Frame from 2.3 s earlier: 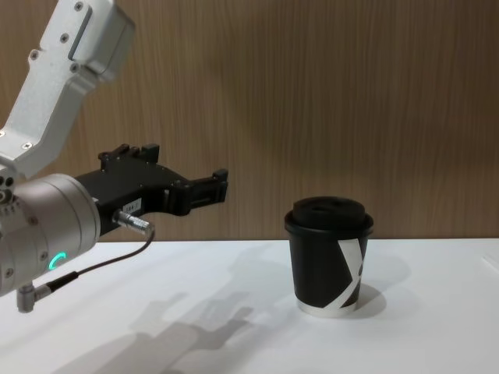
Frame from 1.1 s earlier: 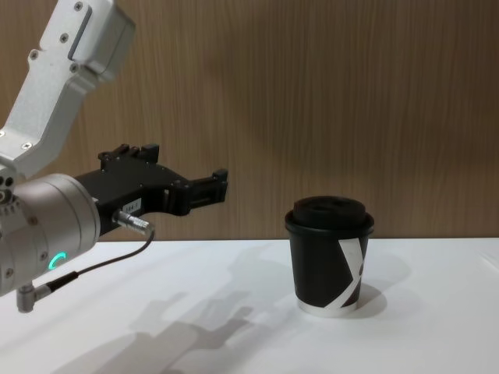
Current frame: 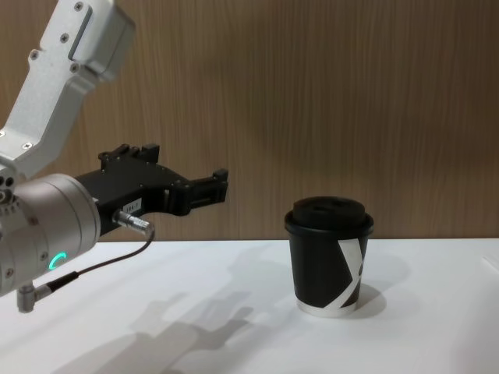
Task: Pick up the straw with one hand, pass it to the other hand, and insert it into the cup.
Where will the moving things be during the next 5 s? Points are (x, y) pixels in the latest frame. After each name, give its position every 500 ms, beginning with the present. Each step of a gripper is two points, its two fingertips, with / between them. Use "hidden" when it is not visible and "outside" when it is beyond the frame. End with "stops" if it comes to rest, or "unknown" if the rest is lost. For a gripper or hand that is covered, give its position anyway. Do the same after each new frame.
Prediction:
white straw: (492, 261) (485, 267) (480, 246) (476, 190) (471, 109) (466, 47) (466, 33) (469, 30) (471, 27) stops
left gripper: (154, 151)/(222, 177) (154, 151)/(222, 177) (154, 151)/(222, 177) (154, 151)/(222, 177) (154, 151)/(222, 177) (154, 151)/(222, 177) (164, 148)/(231, 174) (175, 144)/(242, 169) (187, 139)/(253, 165) (224, 125)/(285, 145) (260, 110)/(317, 124)

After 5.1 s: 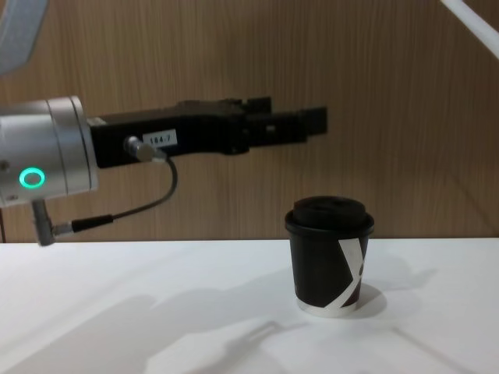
left gripper: (267, 107)/(324, 120) (286, 72)/(336, 80) (305, 38)/(348, 40) (324, 3)/(360, 0) (344, 14)/(378, 1) (359, 15)/(389, 1) (365, 12)/(394, 0) (368, 12)/(397, 0) (376, 9)/(403, 0) (390, 2)/(406, 0) (399, 0)/(405, 0)

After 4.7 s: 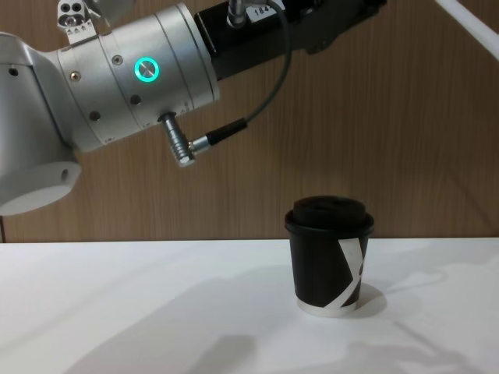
white straw: (470, 25) (467, 25) (464, 26) (454, 52) (428, 71) (380, 82) (342, 87) (337, 88) (335, 87) (340, 80) (345, 79)
left gripper: (398, 0)/(405, 0) (400, 0)/(405, 0) (400, 0)/(405, 0) (399, 0)/(404, 0) (392, 4)/(398, 4) (373, 23)/(379, 23) (349, 54)/(354, 56) (343, 66)/(349, 68) (340, 74)/(346, 76) (346, 63)/(352, 65) (352, 60)/(357, 63)

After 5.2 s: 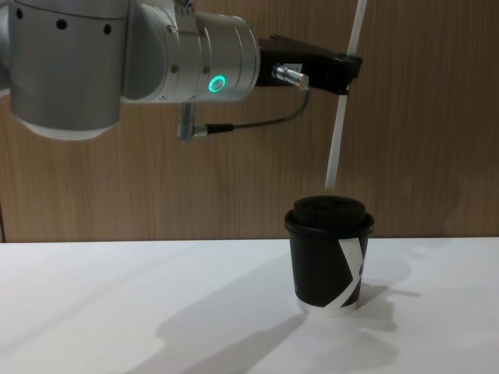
white straw: (347, 82) (351, 87) (352, 93) (350, 100) (348, 108) (342, 144) (359, 174) stops
left gripper: (353, 64)/(359, 66) (356, 69)/(363, 72) (358, 76)/(364, 78) (354, 85)/(360, 87) (352, 93)/(359, 96) (340, 97)/(370, 102) (320, 93)/(385, 108) (313, 92)/(389, 109) (305, 90)/(394, 110) (303, 104)/(389, 124) (305, 127)/(372, 149)

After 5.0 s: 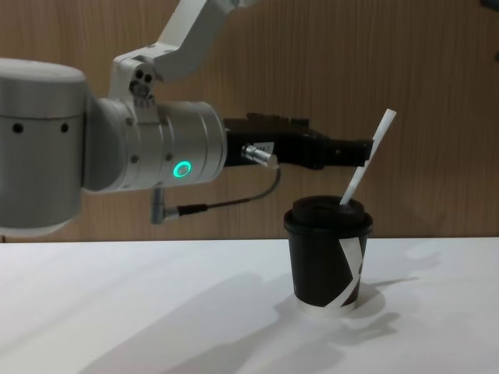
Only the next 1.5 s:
left gripper: (305, 127)/(372, 149) (290, 119)/(356, 144) (283, 108)/(350, 134) (281, 104)/(349, 132)
right gripper: (484, 2)/(497, 56) (492, 24)/(497, 77) (489, 2)/(497, 57) (494, 0)/(497, 53)

